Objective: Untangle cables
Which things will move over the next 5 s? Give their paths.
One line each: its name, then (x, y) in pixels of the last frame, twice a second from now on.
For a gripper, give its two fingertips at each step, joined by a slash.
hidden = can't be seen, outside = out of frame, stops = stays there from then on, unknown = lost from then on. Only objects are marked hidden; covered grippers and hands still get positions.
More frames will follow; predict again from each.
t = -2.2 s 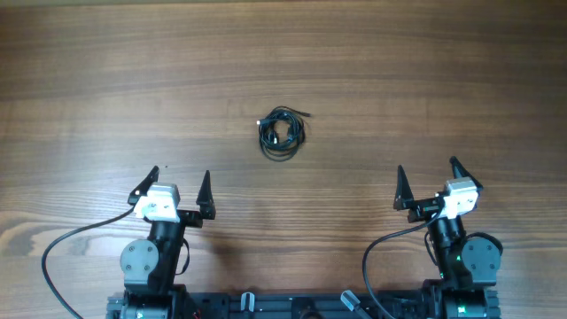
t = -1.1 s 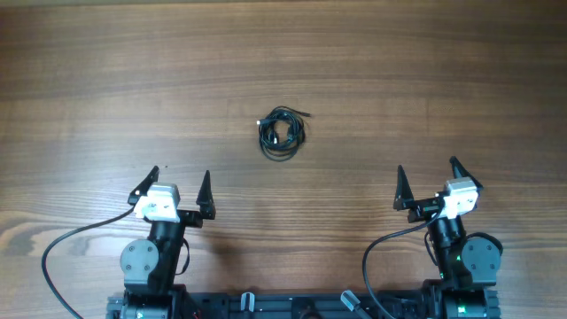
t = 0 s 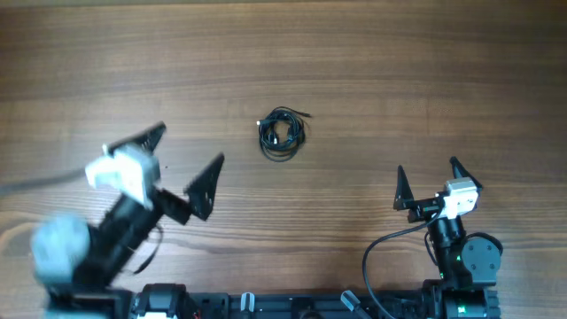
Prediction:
robot's left gripper: (167, 127)/(221, 156) (203, 107)/(246, 104) (197, 101)/(240, 85) (186, 104)/(229, 87) (194, 108)/(235, 90) (213, 120)/(252, 106) (214, 124)/(253, 111) (213, 126)/(252, 113) (213, 126)/(252, 113) (216, 128)/(255, 113) (224, 135)/(262, 120)
robot's right gripper: (401, 166)/(450, 158) (401, 166)/(451, 158) (401, 166)/(451, 158) (401, 166)/(451, 158) (401, 166)/(451, 158) (401, 166)/(451, 158) (401, 166)/(451, 158) (401, 166)/(451, 158) (407, 164)/(459, 158) (411, 164)/(464, 157) (413, 164)/(466, 157)

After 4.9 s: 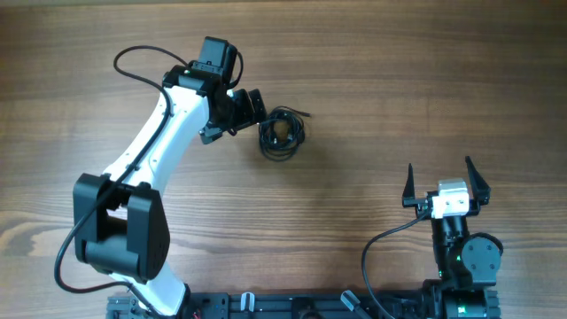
black cable: (282, 133) (282, 133) (281, 134) (278, 138) (275, 137) (268, 146) (268, 146) (276, 123) (283, 99) (270, 119) (268, 128)
thin black cable: (281, 134) (281, 134) (280, 135) (278, 140) (275, 140) (268, 152) (268, 152) (276, 132) (284, 113) (274, 138) (271, 151)
black USB cable: (281, 132) (281, 132) (280, 134) (276, 140) (272, 140) (267, 151) (267, 151) (275, 130) (283, 110) (272, 133) (268, 144)
robot's left gripper: (224, 133)/(263, 118) (242, 147)/(278, 137) (261, 134)/(272, 131) (261, 130)/(261, 130) (261, 131)/(262, 131) (232, 128)/(257, 119) (237, 133)/(263, 131) (259, 144)/(259, 144) (271, 62)/(271, 62) (273, 55)/(274, 55) (263, 58)/(263, 57)
robot's right gripper: (411, 164)/(465, 157) (439, 168)/(439, 153) (422, 176)/(427, 154) (364, 181)/(402, 149) (358, 194)/(375, 166) (366, 171)/(381, 173) (333, 165)/(364, 156) (329, 165)/(359, 155) (312, 109)/(340, 114) (305, 124)/(308, 125) (280, 112)/(295, 96)

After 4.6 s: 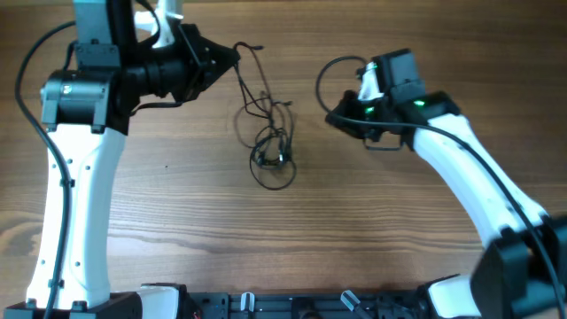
black cable: (266, 124) (269, 130) (284, 125) (293, 113) (285, 109) (283, 107) (255, 104) (223, 101) (199, 107) (205, 115) (231, 101)
thin black cable: (271, 144) (271, 153) (281, 159) (288, 156) (282, 148) (282, 143) (291, 144) (302, 147) (298, 153) (286, 158) (285, 160)
black USB cable: (269, 139) (268, 145) (277, 146) (283, 138) (278, 130) (279, 125) (298, 129) (320, 135) (328, 138) (322, 137) (321, 139)
robot's left gripper: (240, 57)/(240, 57) (262, 66)/(262, 66) (218, 76)/(220, 69) (224, 104)/(253, 65) (241, 110)/(265, 65) (254, 106)/(275, 68) (264, 84)/(264, 84) (128, 7)/(128, 7) outside outside outside
robot's right gripper: (327, 118)/(331, 120) (264, 121)/(281, 101) (285, 74)/(285, 73) (298, 32)/(298, 33) (282, 51)/(282, 51) (275, 40)/(275, 40) (276, 53)/(276, 53) (396, 105)/(397, 105) (392, 115)/(392, 115) (285, 99)/(305, 88) (201, 118)/(210, 111)

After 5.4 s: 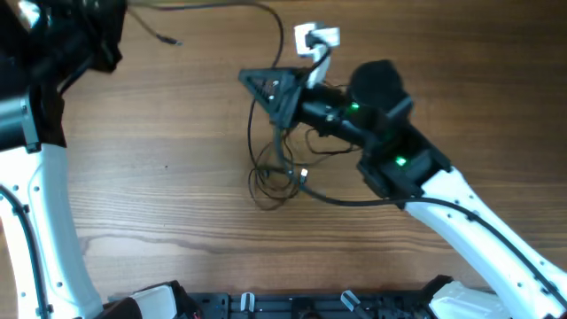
black cable: (246, 80) (268, 120) (251, 133) (241, 135) (223, 91) (171, 33) (115, 48) (71, 58) (62, 60) stops
robot's left gripper: outside (130, 75)/(132, 41) (193, 83)/(180, 28) (214, 72)/(211, 59) (202, 39)/(202, 39) outside (11, 23)/outside (57, 120)/(67, 85) (124, 100)/(124, 100) (142, 75)/(142, 75) (144, 52)/(160, 14)
robot's right gripper: (240, 74)/(240, 74) (248, 74)/(248, 74) (212, 108)/(212, 108) (202, 105)/(202, 105) (201, 121)/(210, 93) (238, 129)/(263, 119) (263, 191)/(285, 178) (262, 185)/(295, 175) (271, 175)/(309, 172) (270, 172)/(308, 171) (330, 107)/(361, 130)

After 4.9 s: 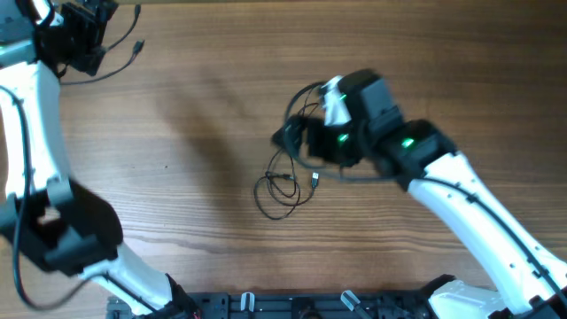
thin black cable: (287, 168) (287, 168) (287, 168) (287, 168) (296, 111) (168, 71) (127, 122) (199, 136) (201, 136) (170, 108) (138, 79)
black USB cable: (321, 144) (321, 144) (321, 144) (321, 144) (322, 141) (310, 121) (313, 129) stops
robot's left gripper: (110, 47)/(121, 6) (239, 93)/(280, 84) (281, 96)/(319, 96) (305, 96)/(320, 98) (301, 36)/(301, 36) outside (62, 96)/(62, 96) (114, 117)/(150, 83) (115, 170)/(133, 136) (134, 160)/(157, 139) (141, 140)/(141, 140)
robot's right gripper: (278, 135)/(315, 145) (387, 105)/(415, 139) (391, 105)/(419, 139) stops

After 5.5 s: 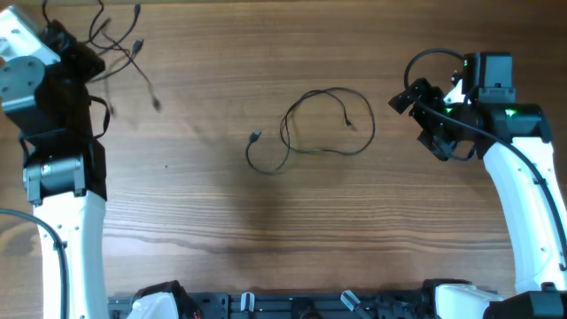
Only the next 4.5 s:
thin black cable: (106, 51) (78, 96) (61, 118) (52, 125) (45, 130) (47, 132) (55, 138) (74, 148) (77, 151) (80, 140)
robot's left gripper: (57, 25)/(57, 25) (7, 102)/(7, 102) outside (2, 138)/(28, 105) outside/(3, 72) (18, 143)/(39, 111) (53, 140)/(53, 140) (65, 154)/(64, 136) (67, 192)/(68, 155) (68, 170)/(68, 157)

